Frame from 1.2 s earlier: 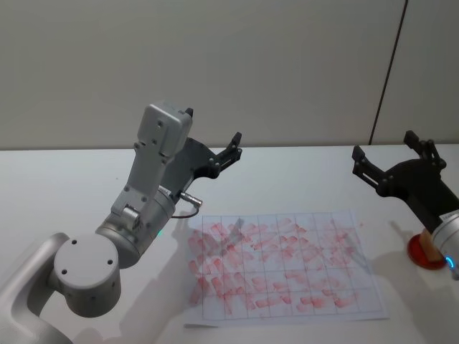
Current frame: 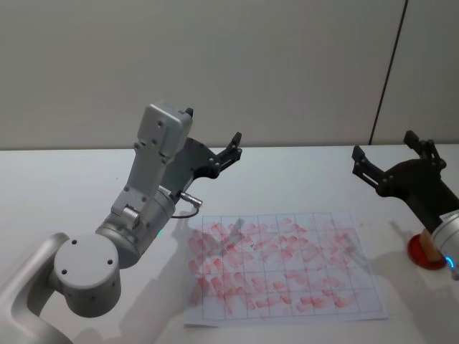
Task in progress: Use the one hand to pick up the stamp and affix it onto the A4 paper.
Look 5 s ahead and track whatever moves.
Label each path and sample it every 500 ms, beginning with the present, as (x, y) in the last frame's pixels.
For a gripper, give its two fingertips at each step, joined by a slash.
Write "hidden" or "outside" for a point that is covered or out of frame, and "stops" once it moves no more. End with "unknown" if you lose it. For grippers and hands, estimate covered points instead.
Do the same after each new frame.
wooden stamp: (432, 245) (432, 245) (432, 245) (432, 245) (432, 245) (432, 245) (432, 246) (427, 237) (417, 222) (407, 207) (374, 221)
right gripper: (357, 148)/(410, 133) (360, 153)/(412, 139) (376, 174)/(427, 164) (400, 202)/(452, 197) (411, 226)/(458, 223) (415, 235)/(452, 232) (422, 239)/(444, 237) (418, 232)/(435, 229) (408, 217)/(425, 214) (398, 201)/(415, 199) (366, 216)/(382, 213)

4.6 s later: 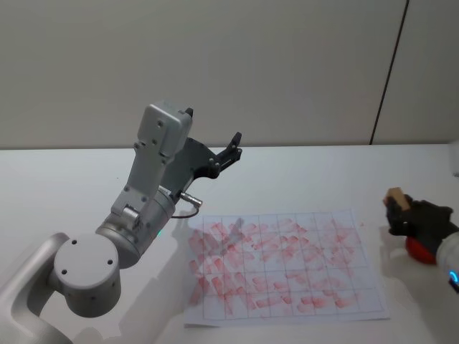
wooden stamp: (398, 205) (368, 225) (361, 244) (361, 254) (361, 254) (351, 254) (345, 253) (373, 239) (408, 222) (443, 204) (443, 224)
A4 paper with grid and red marks: (278, 267) (278, 267) (278, 267) (278, 267) (278, 266) (268, 269) (262, 271) (264, 270) (268, 269) (272, 267) (272, 267)
right gripper: (389, 200)/(407, 196) (360, 220)/(376, 217) (351, 239)/(367, 236) (353, 249)/(369, 245) (352, 251)/(368, 246) (342, 251)/(358, 246) (336, 251)/(352, 245) (364, 237)/(380, 232) (399, 219)/(416, 215) (434, 201)/(453, 198) (434, 221)/(453, 218)

